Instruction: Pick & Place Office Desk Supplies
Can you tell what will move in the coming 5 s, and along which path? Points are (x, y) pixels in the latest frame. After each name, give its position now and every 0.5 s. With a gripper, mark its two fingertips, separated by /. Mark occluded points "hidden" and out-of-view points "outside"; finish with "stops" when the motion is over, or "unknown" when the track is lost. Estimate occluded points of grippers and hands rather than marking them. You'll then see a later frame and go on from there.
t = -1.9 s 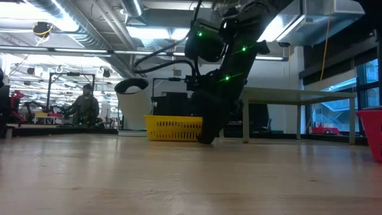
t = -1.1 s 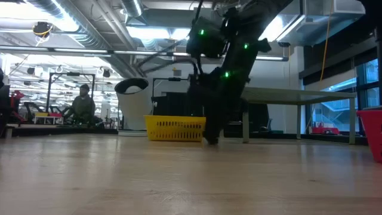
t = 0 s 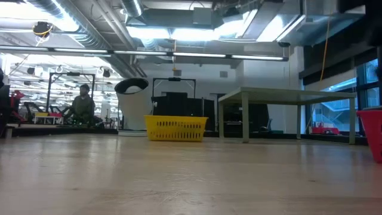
red plastic basket: (376, 134) (376, 134) (376, 134) (376, 134) (375, 134) (373, 134) (372, 135) (368, 119) (356, 91) (330, 52) (311, 53)
robot's right gripper: outside outside outside outside outside outside outside outside outside (335, 48)/(335, 48) (311, 54)/(311, 54)

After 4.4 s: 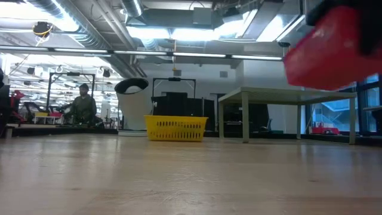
red plastic basket: (336, 52) (314, 50) (304, 61) (310, 73) (319, 81) stops
robot's right gripper: (369, 57)/(369, 57) (314, 50)/(314, 50) (307, 65)/(307, 65) (312, 78)/(312, 78) (325, 90)/(325, 90) (321, 90)/(321, 90) (325, 90)/(322, 91) (325, 88)/(317, 88) (323, 75)/(316, 76) (315, 58)/(310, 61) (280, 42)/(273, 46)

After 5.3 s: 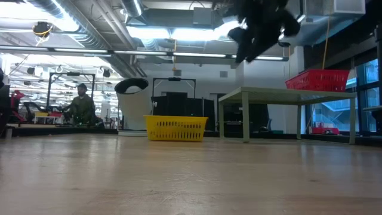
robot's left gripper: outside outside outside outside outside outside (112, 9)/(109, 1) (14, 35)/outside outside outside outside
robot's right gripper: (247, 60)/(238, 61) (217, 88)/(208, 85) (203, 110)/(197, 107) (202, 107)/(198, 105) (174, 22)/(173, 29) outside outside outside outside outside outside

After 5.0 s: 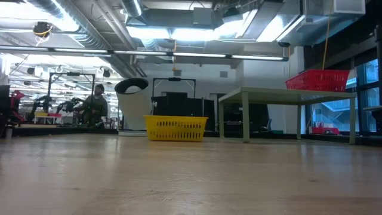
black plastic basket: hidden hidden hidden hidden (128, 93) (146, 103) (161, 115) (168, 119) (172, 131) stops
robot's left gripper: outside outside outside outside (87, 105)/(86, 105) (160, 110)/(160, 110) (178, 130)/(177, 131) (186, 135)/(186, 136) (196, 126)/(198, 120) (180, 81)/(176, 69) (127, 0)/outside

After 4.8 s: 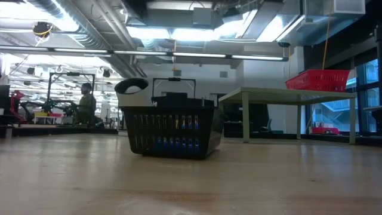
black plastic basket: (172, 131) (172, 131) (172, 131) (172, 131) (173, 131) (189, 105) (207, 72) (226, 39) (240, 45) (254, 52) (266, 60)
robot's left gripper: (156, 30)/(152, 15) outside outside outside outside outside outside outside outside outside outside
robot's right gripper: outside outside (182, 33)/(188, 49) (168, 83)/(179, 93) (172, 144)/(181, 142) (173, 140)/(173, 140) (196, 86)/(196, 86) (226, 31)/(226, 31) (238, 44)/(238, 44) (254, 47)/(254, 47) (274, 60)/(274, 60)

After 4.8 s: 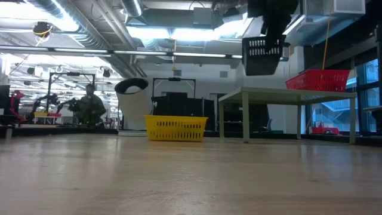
black plastic basket: (263, 56) (271, 67) (280, 79) stops
robot's left gripper: outside outside outside outside outside outside (130, 17)/(128, 19) (145, 70)/(136, 72) (151, 102)/(140, 105) (147, 122)/(136, 125) (160, 113)/(159, 113)
robot's right gripper: (267, 52)/(267, 52) (276, 72)/(276, 72) (289, 81)/(289, 81) (291, 80)/(291, 81) (294, 80)/(291, 81) (284, 64)/(280, 67) (274, 48)/(273, 53) (257, 22)/(256, 30) (256, 14)/(255, 22) (254, 9)/(253, 18) (254, 4)/(253, 15)

